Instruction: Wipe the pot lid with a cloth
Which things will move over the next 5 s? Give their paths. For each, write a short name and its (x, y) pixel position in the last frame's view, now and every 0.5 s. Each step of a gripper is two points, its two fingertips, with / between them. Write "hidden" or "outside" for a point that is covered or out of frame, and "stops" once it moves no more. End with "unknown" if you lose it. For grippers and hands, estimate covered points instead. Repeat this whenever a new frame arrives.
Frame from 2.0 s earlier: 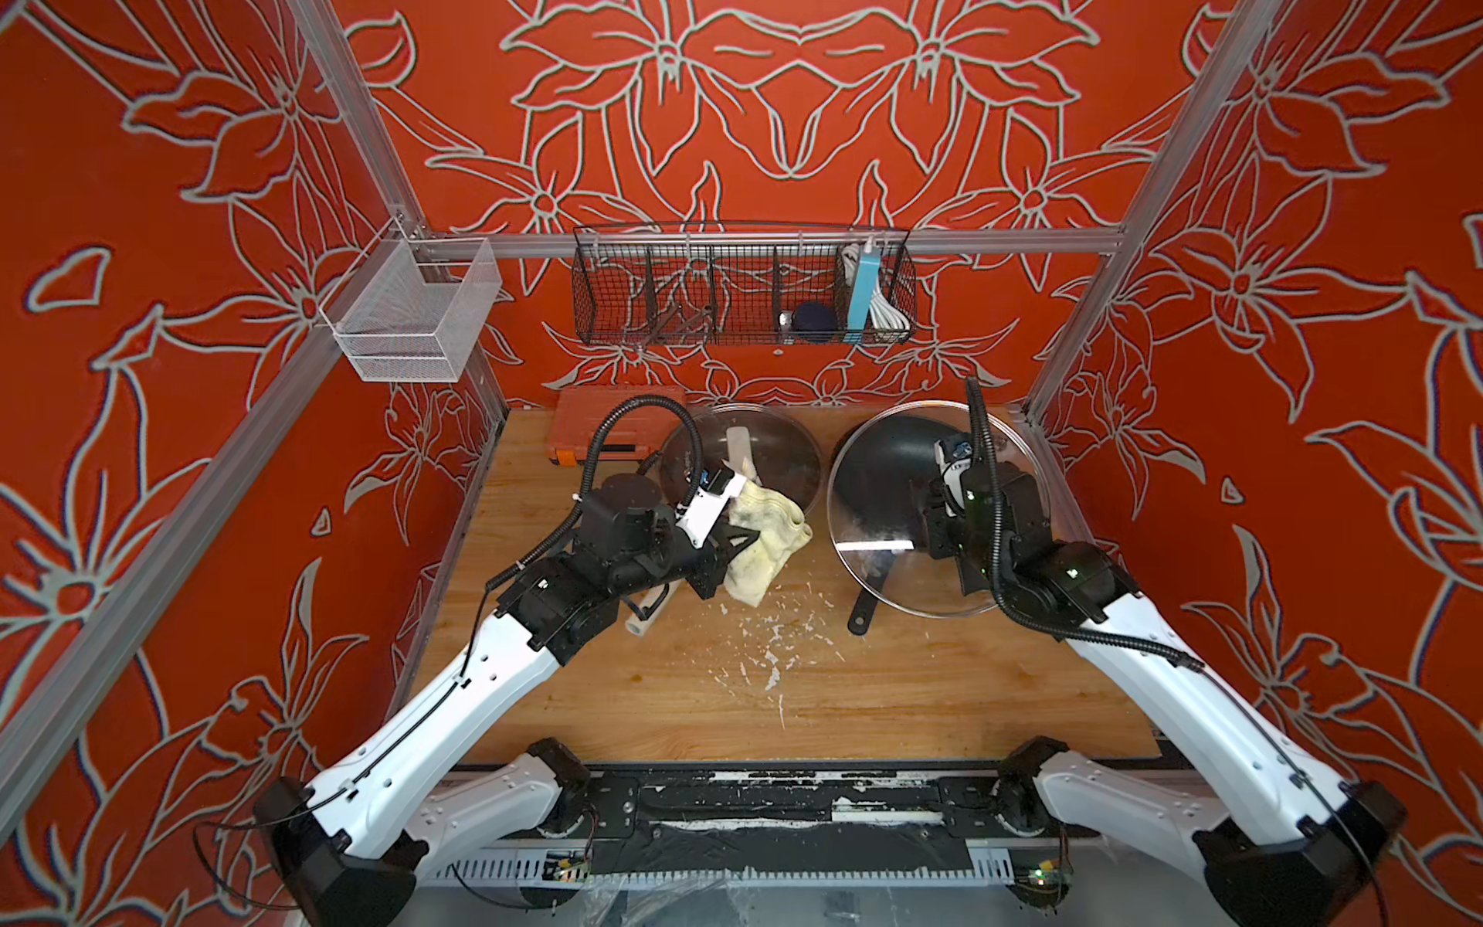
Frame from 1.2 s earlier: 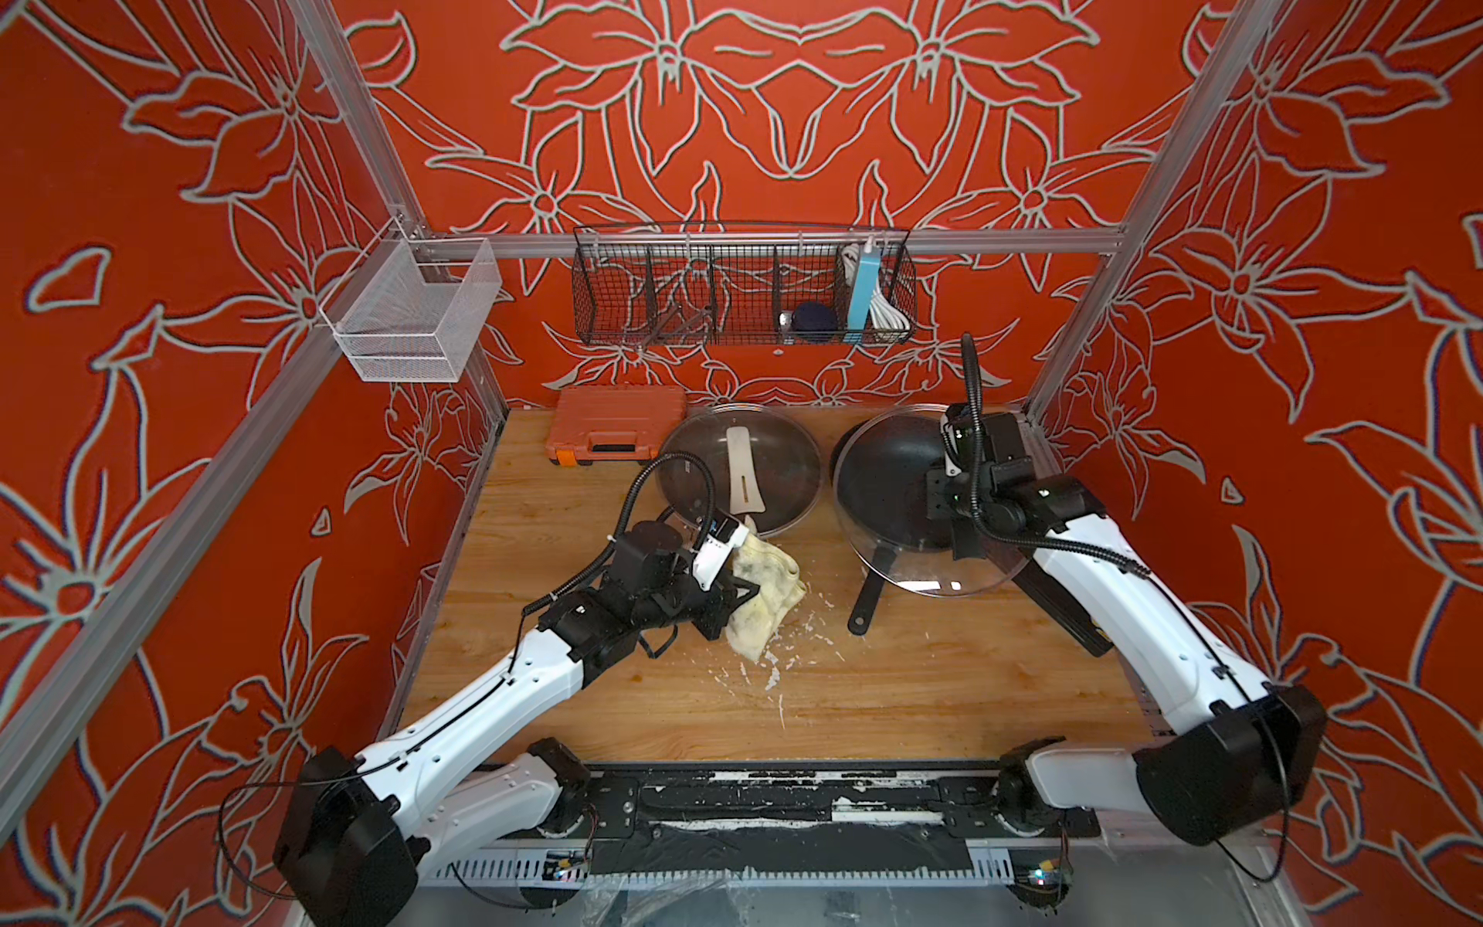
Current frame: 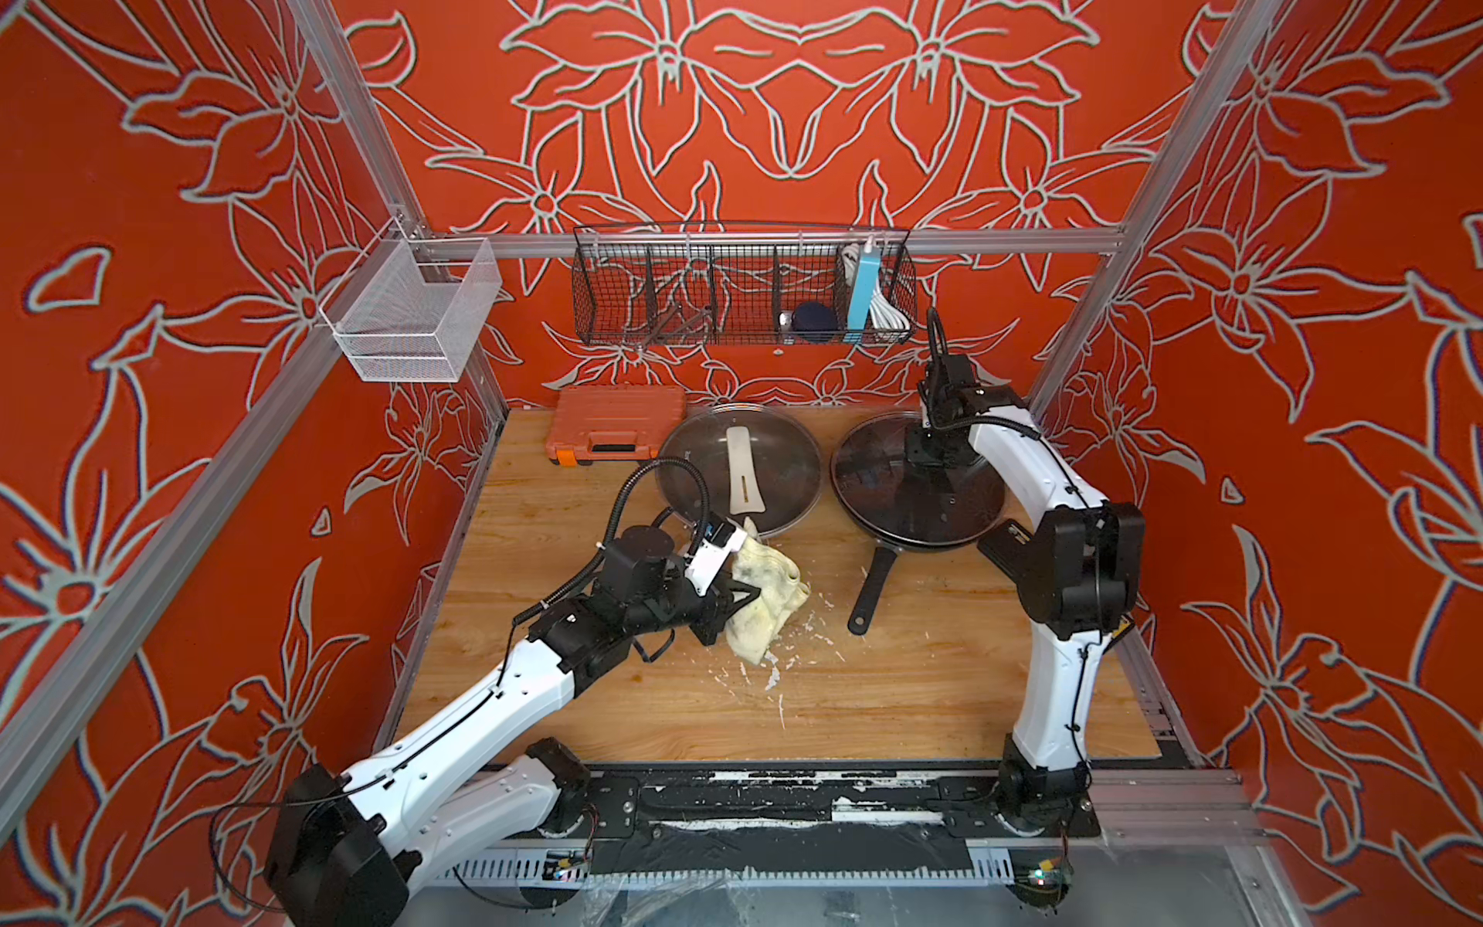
yellow cloth: (765, 598) (765, 598) (764, 598) (763, 598) (762, 598) (762, 586) (783, 546) (823, 514) (837, 512) stops
robot's left gripper: (754, 589)/(757, 592) (753, 589)/(756, 592) (753, 589)/(756, 592) (753, 589)/(756, 592) (753, 589)/(755, 591) (749, 585)/(752, 587) (774, 549)/(776, 550) (813, 511)/(814, 512) (831, 507)/(834, 510) (840, 535)/(842, 536) (842, 526)/(843, 527)
robot's right gripper: (914, 457)/(931, 458) (914, 459)/(931, 460) (911, 455)/(927, 456) (910, 453)/(926, 454) (911, 453)/(928, 454) (908, 437)/(944, 439) (895, 459)/(927, 462) (845, 474)/(857, 468) (820, 481)/(821, 481) (821, 475)/(822, 475) (820, 487)/(824, 487)

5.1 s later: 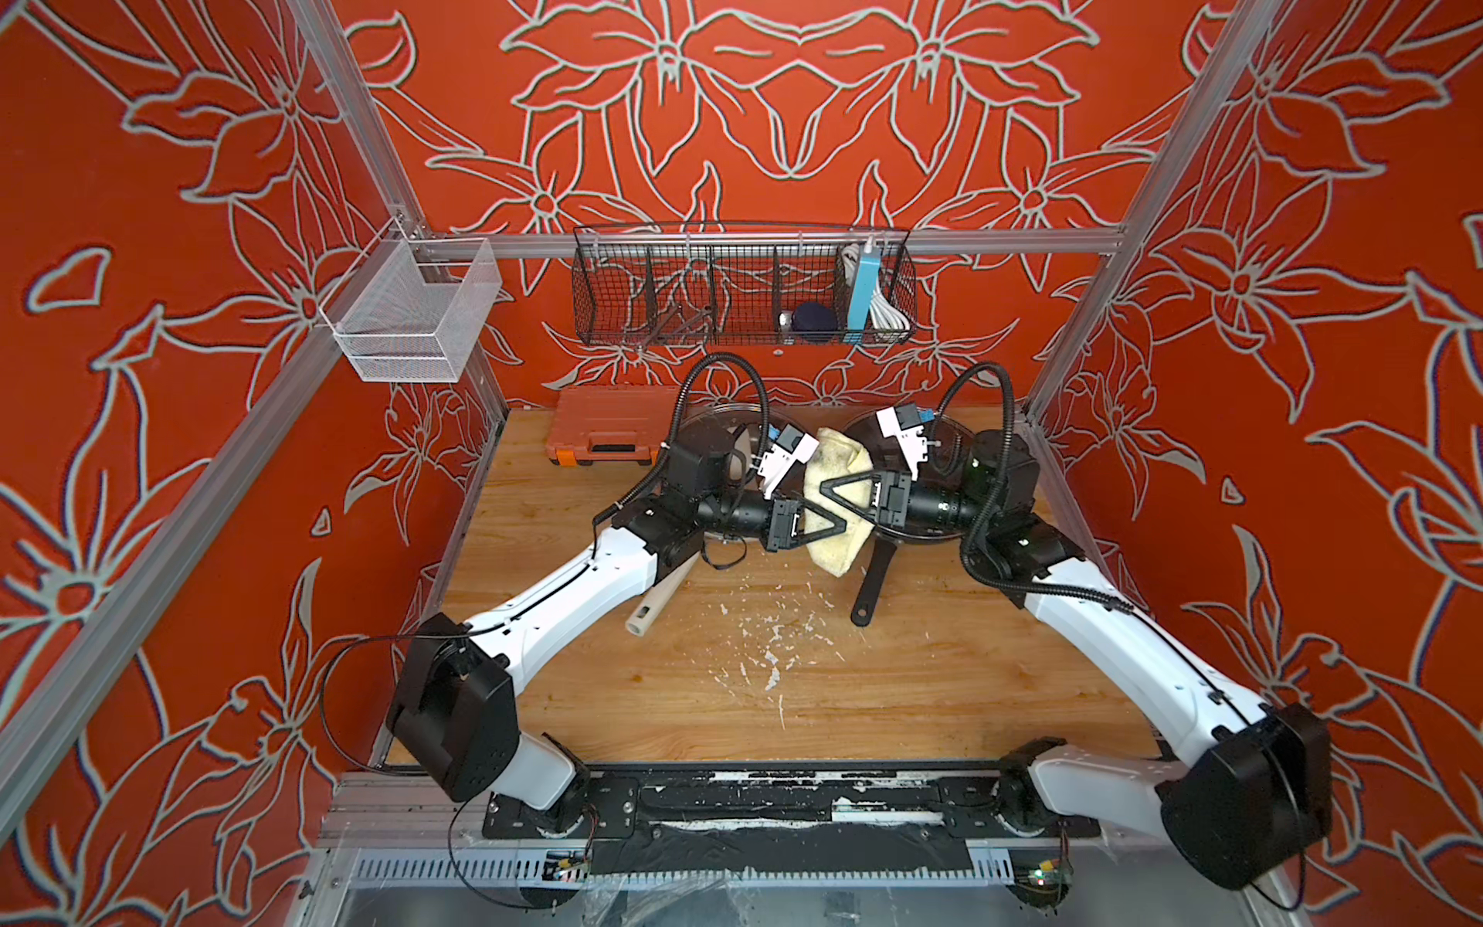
yellow cloth: (837, 501) (832, 494) (869, 480) (894, 501) (898, 508) stops
robot's left gripper: (842, 525)/(843, 526) (834, 516)/(835, 517) (761, 517)/(807, 530) (711, 466)/(770, 467) (720, 449)/(772, 451) (721, 457)/(753, 457) (724, 460)/(752, 459) (731, 463)/(752, 462) (731, 462)/(753, 461) (729, 467)/(750, 466) (720, 469)/(744, 468)
robot's right gripper: (820, 489)/(823, 488) (822, 490)/(822, 490) (858, 477)/(861, 476) (886, 500)/(889, 499) (889, 511)/(892, 509) stops

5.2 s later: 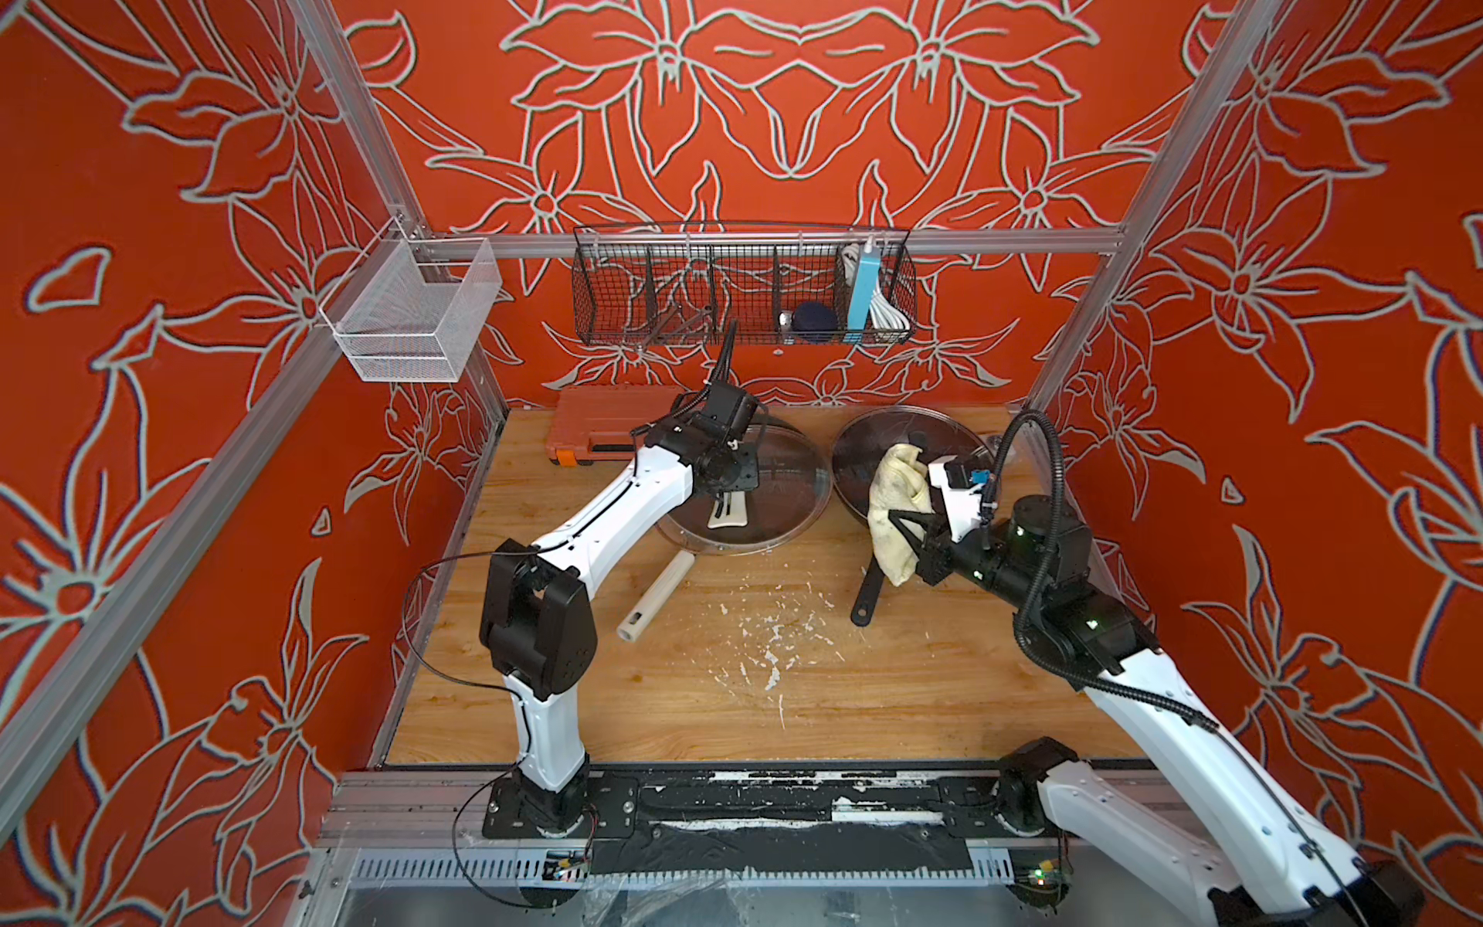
yellow cloth: (899, 512) (911, 506) (902, 504) (869, 500) (820, 480) (805, 494) (797, 496) (791, 491) (802, 506) (802, 442) (821, 398)
glass lid with cream handle: (741, 484) (748, 484) (769, 466) (795, 444) stops
robot's left gripper: (723, 473)/(746, 471) (719, 475)/(739, 466) (741, 472)/(754, 456) (769, 449)/(774, 428) (780, 455)/(781, 432) (784, 446)/(783, 423) (784, 449)/(783, 426) stops
robot's right gripper: (890, 513)/(893, 511) (906, 506)/(909, 504) (896, 502)/(898, 501) (861, 505)/(863, 503) (801, 475)/(804, 472) (797, 498)/(800, 496) (778, 504)/(781, 502) (770, 480)/(773, 477) (804, 514)/(807, 512) (783, 433)/(786, 431) (835, 378)/(838, 378)

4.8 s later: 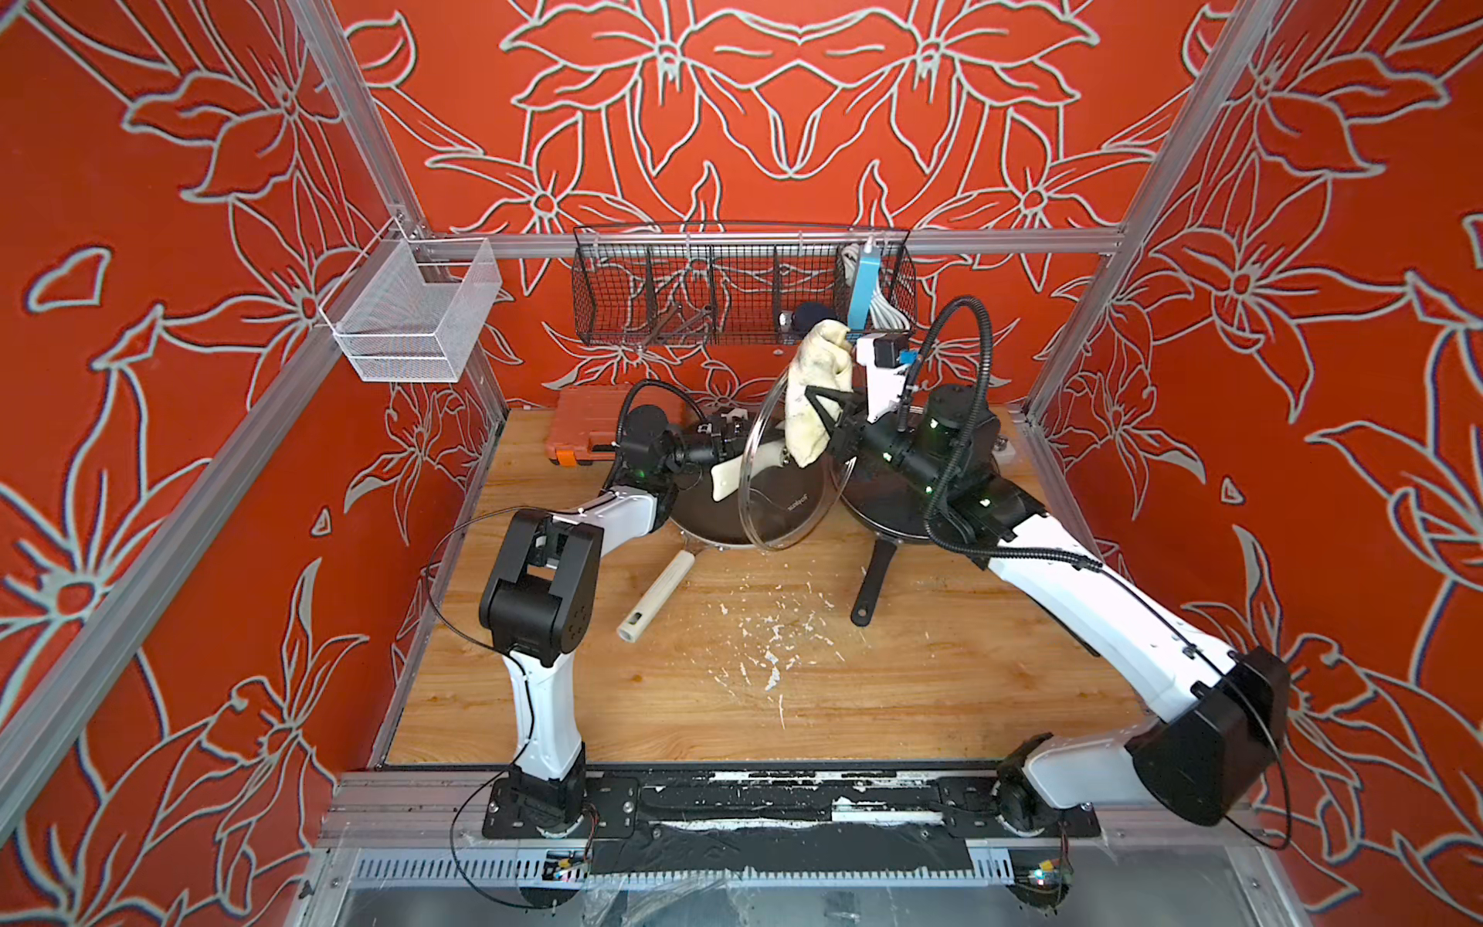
yellow cloth: (818, 392) (825, 408) (832, 423) (834, 433) (881, 406) (861, 446) (823, 476) (846, 426) (852, 441) (801, 497) (827, 511)
robot's right gripper: (810, 388)/(813, 387) (858, 381)/(862, 380) (806, 426)/(809, 425) (820, 431)/(822, 430) (875, 400)/(878, 399) (855, 458)/(858, 458) (807, 481)/(809, 480) (831, 422)/(834, 421) (846, 433)/(849, 433) (785, 496)/(787, 494) (815, 511)/(817, 509)

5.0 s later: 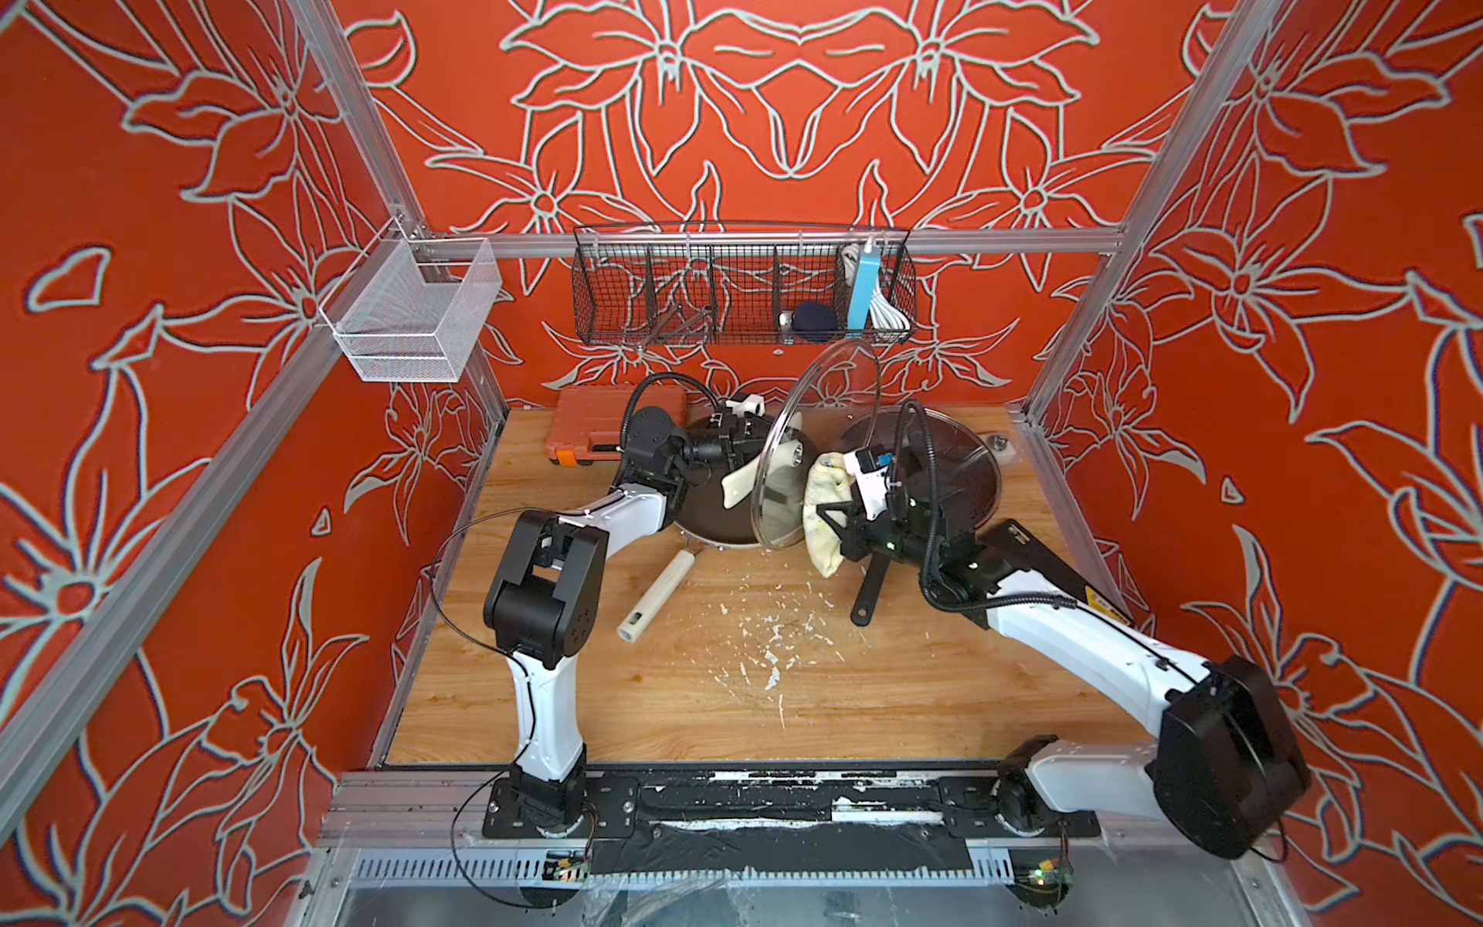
yellow cloth: (830, 512) (857, 453) (821, 474) (806, 517) (820, 492) (825, 433) (877, 409) (874, 471) (913, 472) (922, 472) (885, 463)
glass lid with cream handle: (816, 443) (820, 445) (820, 443) (820, 443) (820, 445) (820, 445) (820, 447) (820, 447) (803, 463) (774, 480) (771, 502)
robot's left gripper: (799, 455)/(797, 435) (805, 459)/(804, 438) (805, 459)/(803, 439) (803, 458)/(802, 438) (805, 459)/(803, 439) (803, 458)/(802, 438) (803, 461)/(802, 441) (803, 460)/(802, 440) (779, 473)/(783, 457) (745, 482)/(757, 475) (732, 486)/(751, 498)
robot's right gripper: (819, 507)/(822, 506) (855, 422)/(857, 422) (804, 444)/(807, 443) (792, 514)/(794, 512) (799, 517)/(801, 515) (806, 432)/(808, 430) (868, 399)/(871, 399) (863, 471)/(866, 470) (905, 463)/(908, 462) (913, 468)/(916, 466) (870, 458)/(874, 456)

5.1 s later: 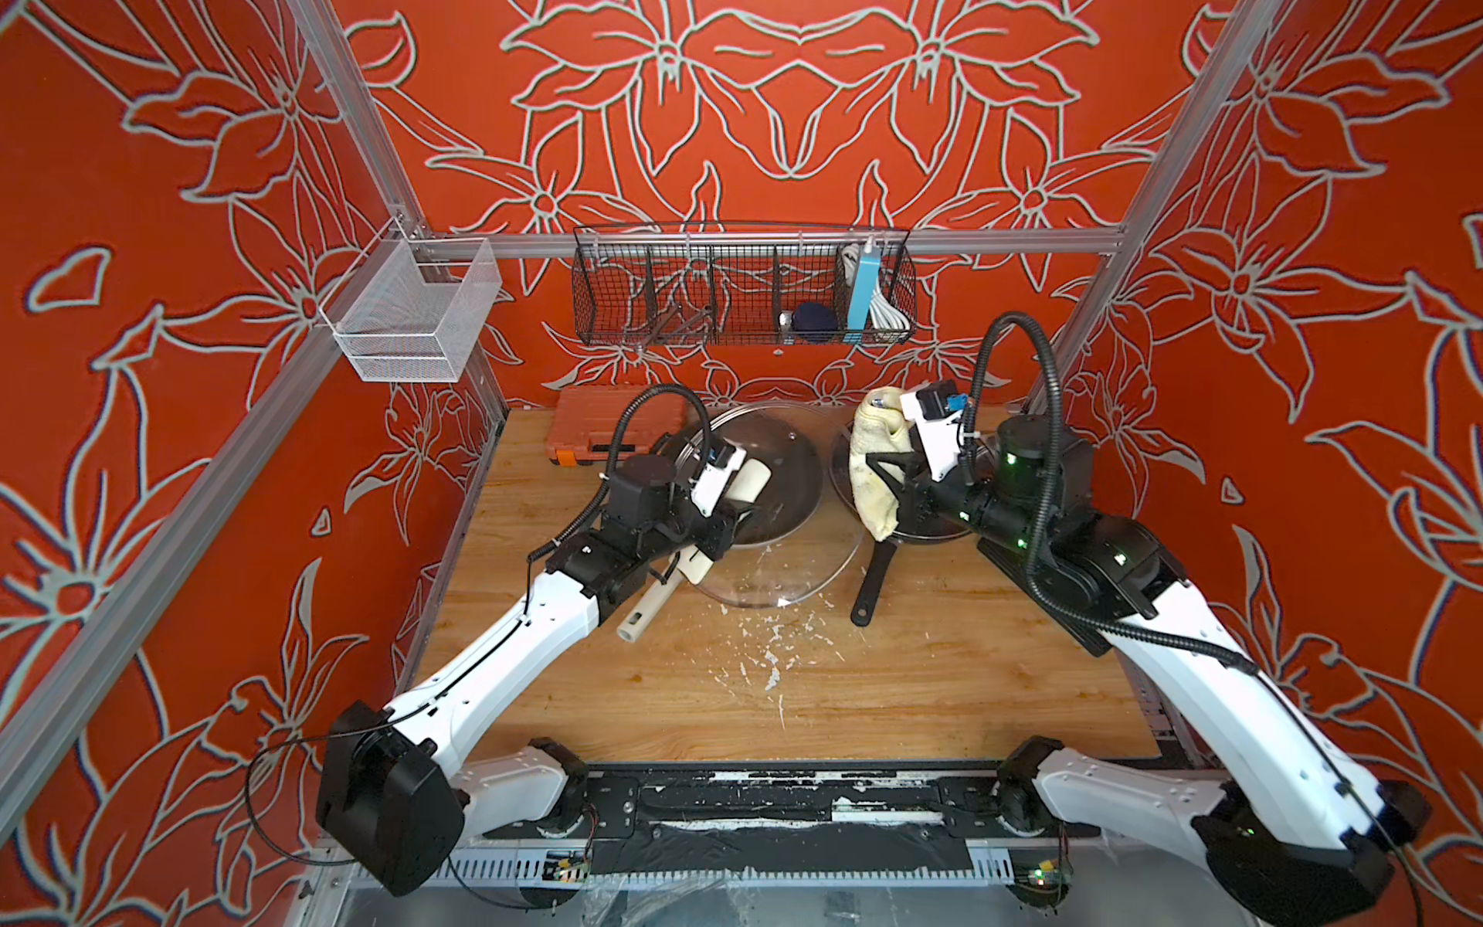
yellow cloth: (878, 461) (869, 480) (855, 503) (834, 514) (861, 489) (806, 486) (767, 498) (843, 486) (872, 516) (830, 543) (797, 556)
glass lid with cream handle: (772, 505) (762, 526) (769, 524) (781, 533) (793, 554) (796, 565) (799, 567) (791, 549) (774, 528) (767, 516) (765, 514)
robot's left gripper: (739, 491)/(758, 506) (753, 512)/(768, 535) (769, 516)/(780, 543) (779, 528)/(787, 556) (788, 553)/(792, 581) (791, 564)/(792, 593) (793, 567)/(793, 595) (786, 546)/(793, 575) (761, 499)/(781, 520) (752, 490)/(776, 503) (750, 490)/(774, 502)
robot's right gripper: (869, 456)/(873, 454) (863, 475)/(867, 474) (845, 499)/(849, 498) (815, 512)/(818, 511) (861, 489)/(864, 488) (791, 487)/(793, 485) (748, 504)/(750, 502) (844, 482)/(847, 481) (869, 513)/(872, 512) (817, 545)/(819, 542) (796, 547)/(798, 545)

